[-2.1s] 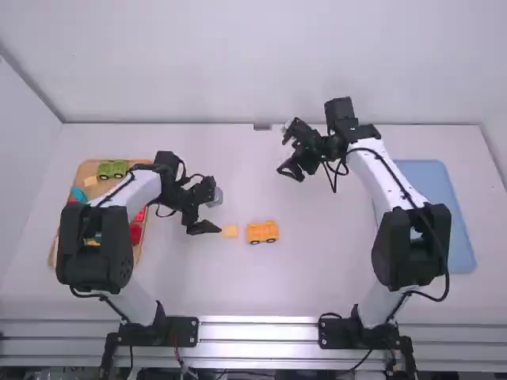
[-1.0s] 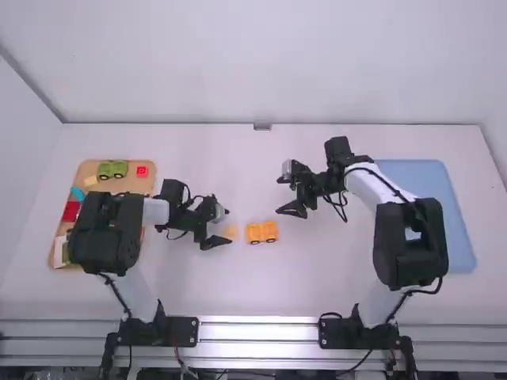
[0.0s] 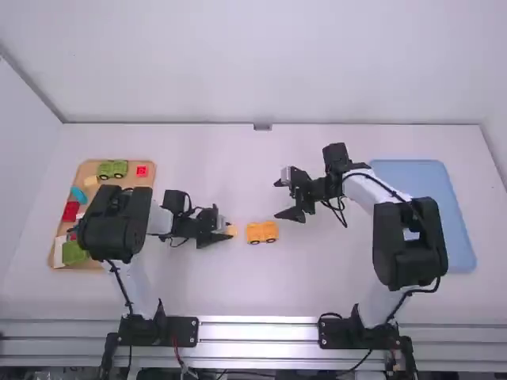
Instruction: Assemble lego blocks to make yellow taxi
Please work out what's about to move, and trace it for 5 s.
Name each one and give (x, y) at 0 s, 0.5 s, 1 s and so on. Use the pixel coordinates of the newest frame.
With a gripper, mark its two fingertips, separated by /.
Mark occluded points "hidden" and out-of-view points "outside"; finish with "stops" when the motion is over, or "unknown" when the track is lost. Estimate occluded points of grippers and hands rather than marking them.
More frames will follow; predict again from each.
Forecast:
small yellow brick: (231, 230) (231, 228) (233, 225) (241, 224) (247, 227) (247, 227) (249, 223) (251, 219) (253, 220) stops
robot's left gripper: (232, 227)/(232, 237) (231, 226)/(232, 235) (230, 222)/(231, 230) (240, 221)/(242, 230) (248, 223)/(249, 233) (248, 224)/(249, 232) (248, 223)/(249, 231) (251, 216)/(252, 225) (255, 215)/(255, 224) (258, 219)/(258, 228) (258, 220)/(258, 228)
robot's right gripper: (275, 215)/(275, 185) (275, 215)/(275, 185) (277, 217)/(277, 188) (271, 236)/(272, 205) (268, 245)/(267, 216) (266, 245)/(263, 216) (264, 242)/(262, 223) (266, 237)/(265, 220) stops

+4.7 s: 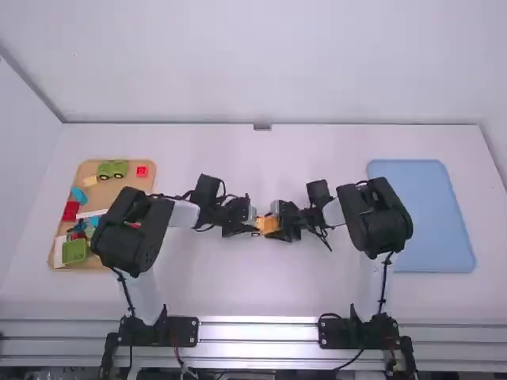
robot's left gripper: (259, 220)/(259, 229) (258, 219)/(258, 228) (258, 219)/(258, 228) (258, 218)/(258, 228) (258, 220)/(258, 228) (258, 218)/(258, 229) (255, 213)/(257, 232) (259, 215)/(259, 215) (258, 221)/(258, 221) stops

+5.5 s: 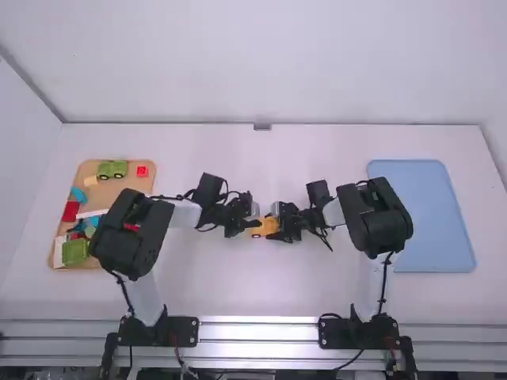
robot's left gripper: (261, 225)/(261, 225) (261, 225)/(261, 225) (259, 218)/(259, 218) (244, 177)/(253, 206) (239, 179)/(249, 207) (209, 169)/(231, 185) (158, 175)/(189, 176) (126, 156)/(161, 154) (102, 126)/(142, 122) (58, 134)/(98, 125) (59, 159)/(92, 148)
robot's right gripper: (266, 236)/(265, 218) (266, 236)/(265, 218) (266, 236)/(266, 217) (266, 234)/(266, 215) (266, 239)/(266, 211) (278, 234)/(281, 207) (284, 217)/(292, 188) (281, 208)/(292, 181) (275, 206)/(286, 178) (271, 206)/(282, 178) (271, 205)/(281, 177)

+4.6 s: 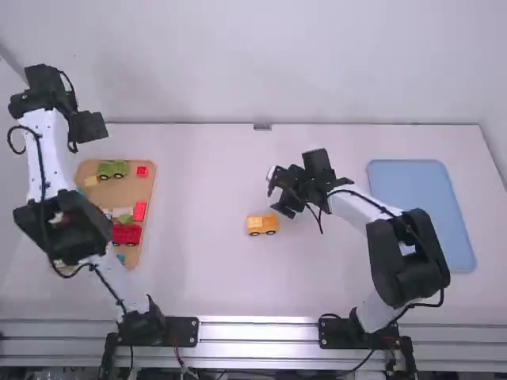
robot's left gripper: (61, 141)/(99, 132) (62, 164)/(94, 152) (70, 170)/(98, 154) (73, 181)/(95, 161) (75, 183)/(95, 161) (81, 182)/(95, 165) (81, 195)/(87, 174) (88, 191)/(94, 167) (88, 191)/(95, 164) (89, 192)/(94, 166) (88, 192)/(92, 168)

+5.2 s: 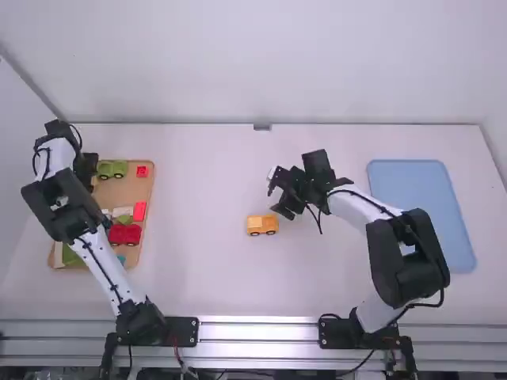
small yellow brick: (90, 181) hidden hidden hidden hidden hidden hidden (103, 176) hidden hidden (290, 209)
robot's left gripper: (88, 192)/(92, 169) (88, 193)/(92, 172) (91, 192)/(93, 180) (89, 195)/(92, 182) (88, 193)/(90, 185) (87, 193)/(90, 186) (82, 192)/(86, 185) (97, 180)/(102, 173) (169, 145)/(177, 143) (245, 173)/(252, 179) (282, 204)/(285, 211)
robot's right gripper: (271, 207)/(282, 180) (272, 209)/(283, 182) (271, 209)/(283, 181) (271, 208)/(283, 181) (272, 209)/(283, 181) (271, 208)/(283, 181) (272, 208)/(284, 181) (270, 202)/(283, 175) (264, 176)/(284, 153) (289, 166)/(320, 150) (323, 195)/(363, 192)

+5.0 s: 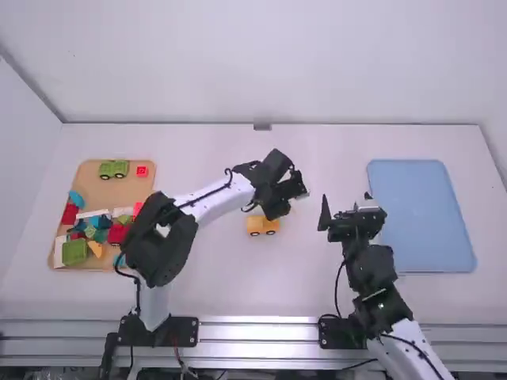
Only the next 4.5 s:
small yellow brick: (290, 209) hidden (298, 225) stops
robot's left gripper: (282, 204)/(285, 211) (295, 218)/(297, 226) (294, 220)/(295, 230) (285, 208)/(290, 233) (263, 175)/(273, 194) (237, 171)/(254, 195) (230, 184)/(248, 207) (257, 202)/(259, 234) stops
robot's right gripper: (323, 195)/(363, 192) (336, 200)/(376, 202) (334, 199)/(374, 200) (334, 198)/(374, 199) (335, 196)/(374, 196) (308, 193)/(336, 176) (296, 194)/(315, 174) (296, 226)/(299, 197) (291, 234)/(290, 206) (295, 227)/(295, 212)

